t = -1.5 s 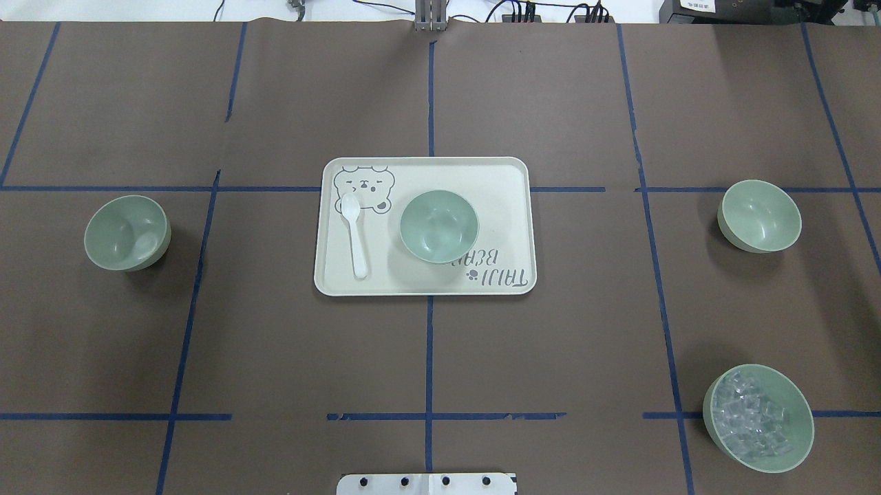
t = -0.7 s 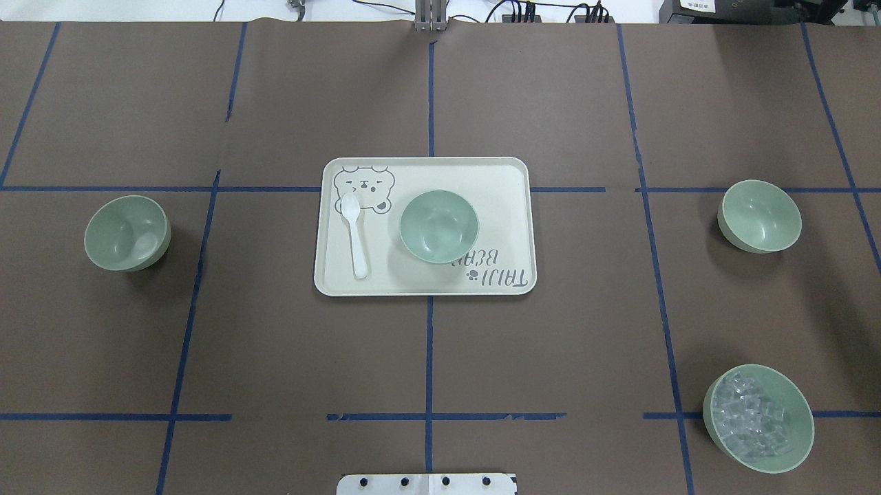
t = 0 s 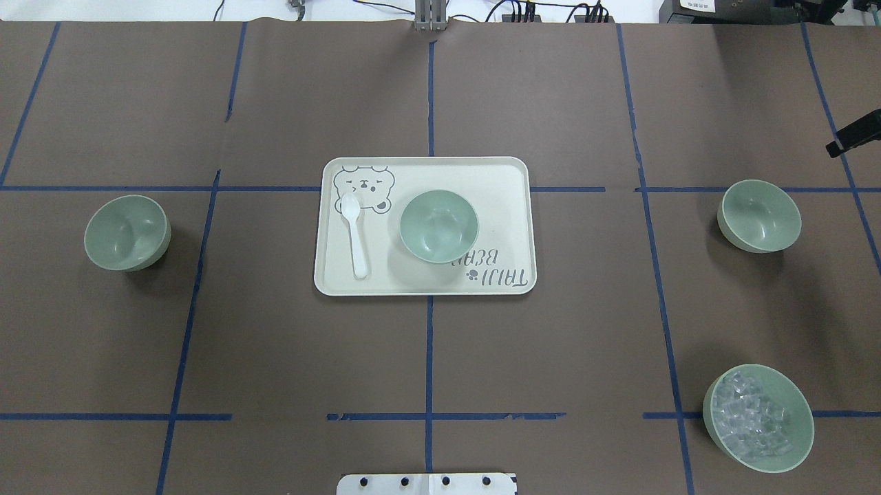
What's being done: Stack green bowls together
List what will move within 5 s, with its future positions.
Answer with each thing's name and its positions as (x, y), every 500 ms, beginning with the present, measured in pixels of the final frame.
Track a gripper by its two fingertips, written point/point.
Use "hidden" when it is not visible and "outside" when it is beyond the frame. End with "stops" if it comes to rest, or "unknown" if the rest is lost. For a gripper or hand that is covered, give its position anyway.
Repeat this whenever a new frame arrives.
green bowl: (127, 232) (127, 232) (127, 232) (144, 231) (215, 182) (360, 141) (443, 193) (448, 212) (443, 217) (440, 224) (440, 224)
robot's left gripper: outside (19, 163)/(67, 171) (77, 222)/(119, 224) (118, 231)/(122, 231) (178, 178)/(181, 178) (323, 151)/(326, 151) (411, 207)/(414, 207) (412, 219)/(415, 219) (409, 221)/(411, 221) (402, 223)/(412, 221) (360, 200)/(403, 193)
robot's right gripper: (832, 150)/(880, 137) (801, 142)/(850, 130) (804, 138)/(854, 126) (805, 138)/(855, 126) (806, 140)/(856, 128) stops

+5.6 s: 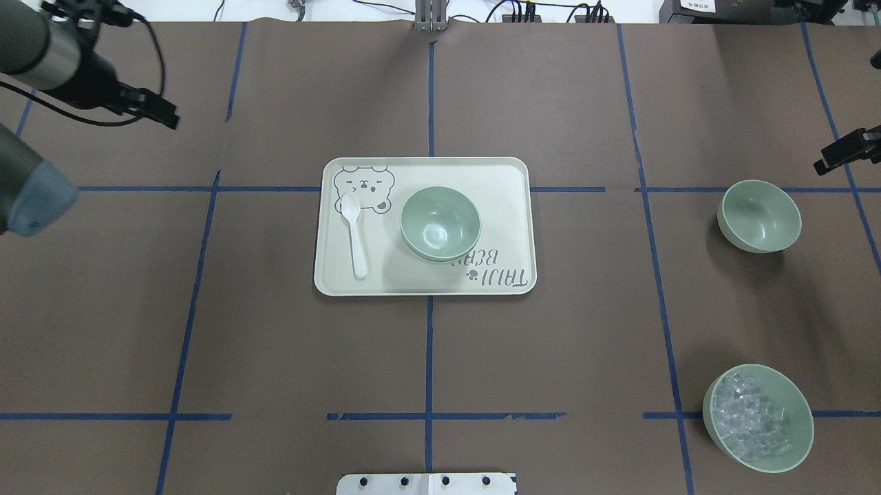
green bowl: (758, 216) (758, 216) (758, 216) (749, 211) (732, 201) (709, 187) (569, 153) (468, 183) (438, 209) (438, 221) (438, 219)
robot's left gripper: (120, 108)/(171, 122) outside outside outside outside outside stops
robot's right gripper: (820, 169)/(870, 158) (829, 181)/(878, 170) (821, 187)/(871, 177) (775, 206)/(817, 199) (776, 213)/(790, 211) (742, 184)/(744, 183) (601, 148)/(604, 148) (487, 189)/(490, 190) (474, 216)/(477, 217) (477, 225)/(480, 225) (481, 194)/(522, 198)

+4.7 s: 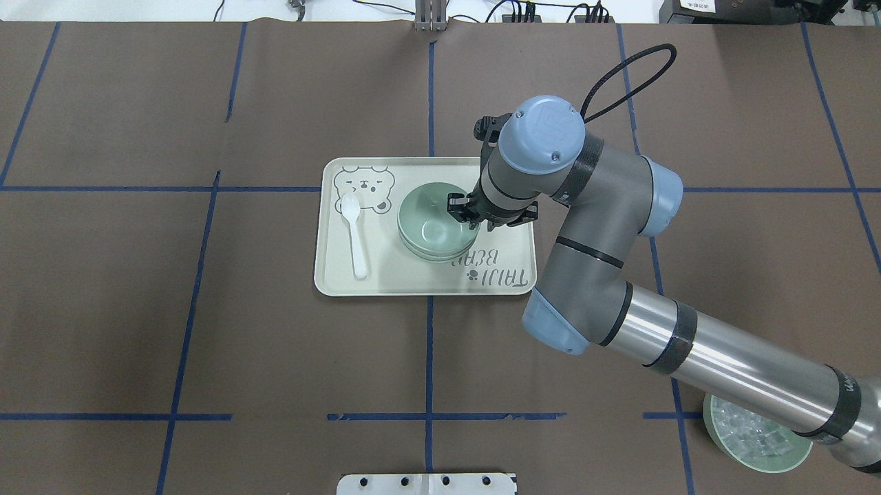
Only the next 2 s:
robot's right gripper: (475, 222)/(487, 223) (510, 168)/(560, 170) (706, 113)/(757, 100) outside outside

